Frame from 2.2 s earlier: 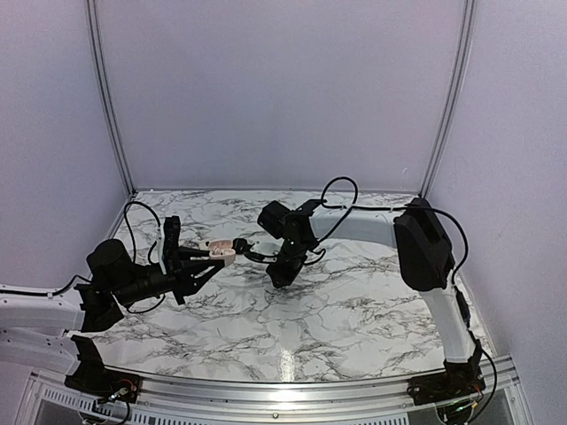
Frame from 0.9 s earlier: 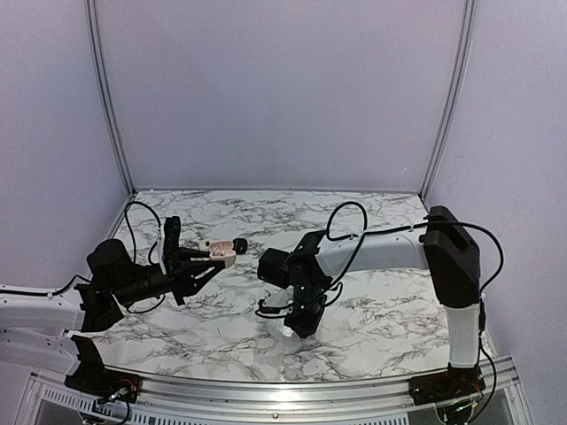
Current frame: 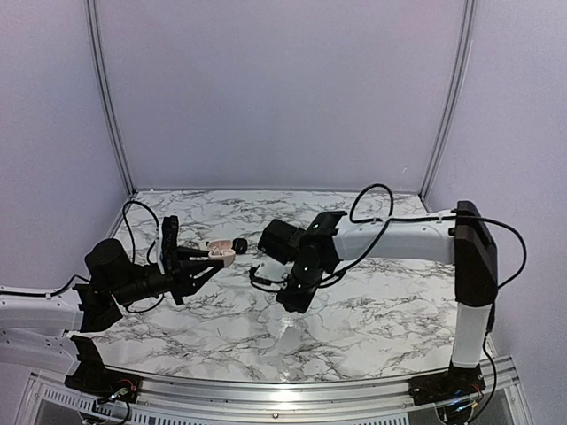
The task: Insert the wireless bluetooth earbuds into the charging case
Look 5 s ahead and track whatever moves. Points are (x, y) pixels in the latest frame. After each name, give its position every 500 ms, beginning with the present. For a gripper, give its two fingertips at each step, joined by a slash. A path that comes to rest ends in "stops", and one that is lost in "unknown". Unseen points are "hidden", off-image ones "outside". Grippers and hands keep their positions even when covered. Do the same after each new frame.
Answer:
pale wireless earbud: hidden (249, 222) (236, 231) (221, 241) (215, 249) (214, 256) (214, 250) (214, 247) (214, 246) (215, 248) (217, 253)
robot's left gripper: (218, 256)/(221, 263) (214, 258)/(215, 268) (215, 264)/(215, 274) (215, 263)/(215, 274) (214, 261)/(214, 271) (213, 259)/(213, 269) (213, 259)/(213, 270) (213, 259)/(213, 270) (213, 257)/(213, 267) stops
robot's right gripper: (290, 308)/(292, 303) (266, 206)/(269, 200) (230, 237)/(232, 228) (215, 250)/(217, 241) (211, 259)/(212, 250) (211, 262)/(212, 254) (211, 256)/(213, 248) (212, 252)/(214, 244) (211, 253)/(213, 245) (212, 252)/(214, 245) (213, 262)/(218, 245)

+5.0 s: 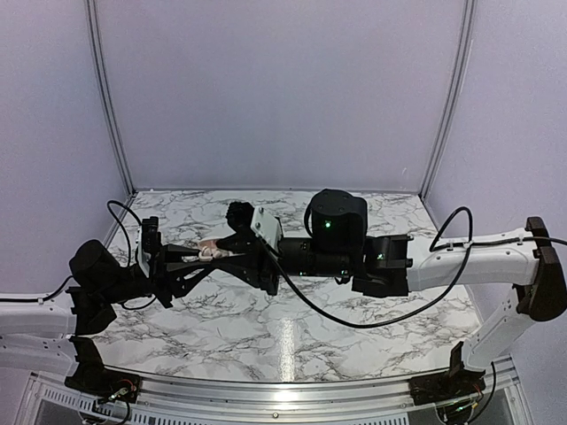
robot's right gripper: (213, 262)/(218, 245) (220, 257)/(228, 229) (219, 257)/(241, 210) (213, 263)/(235, 218) (215, 259)/(239, 216) (217, 256)/(241, 214) (220, 254)/(244, 213) (225, 253)/(249, 212) (229, 246)/(254, 208) (233, 273)/(245, 226) (224, 287)/(227, 243)

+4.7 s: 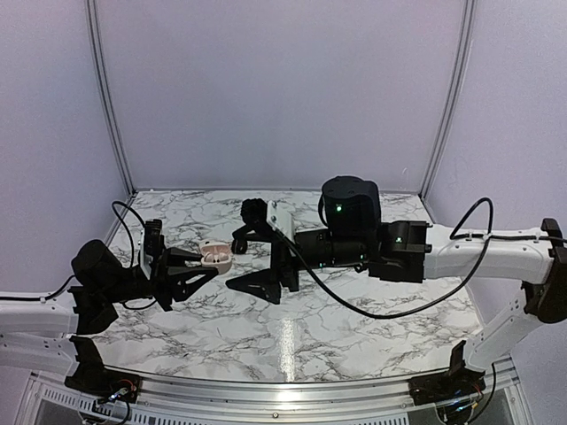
pink charging case: (216, 258) (218, 260) (219, 251) (222, 254) (226, 253) (226, 253) (229, 253) (232, 252) (243, 238) (262, 244) (272, 252)
pale wireless earbud: (222, 258) (225, 259) (225, 249) (228, 252) (232, 251) (233, 251) (235, 251) hidden hidden hidden hidden
robot's left gripper: (215, 261)/(216, 271) (217, 262)/(218, 272) (218, 253)/(219, 261) (222, 256)/(221, 265) (225, 256)/(224, 264) (226, 256)/(225, 264) (228, 256)/(227, 264) (230, 256)/(229, 263) (236, 245)/(237, 250) (260, 247)/(265, 249) (273, 252)/(279, 253)
robot's right gripper: (228, 283)/(235, 236) (225, 282)/(226, 247) (231, 301)/(227, 273) (237, 280)/(240, 224) (232, 277)/(239, 229) (228, 273)/(232, 237) (230, 268)/(232, 243) (231, 264)/(233, 245) (249, 268)/(258, 222) (286, 229)/(309, 191) (296, 228)/(321, 193)

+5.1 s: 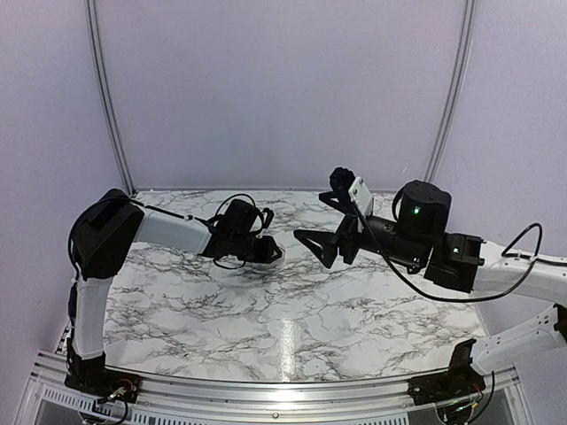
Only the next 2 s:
robot's left gripper: (271, 254)/(278, 255) (264, 254)/(276, 253) (249, 232)/(278, 233) (183, 203)/(215, 201) (152, 250)/(183, 245)
robot's right gripper: (296, 231)/(321, 197) (301, 228)/(326, 198) (312, 222)/(334, 200) (323, 219)/(347, 208) (332, 243)/(358, 236)

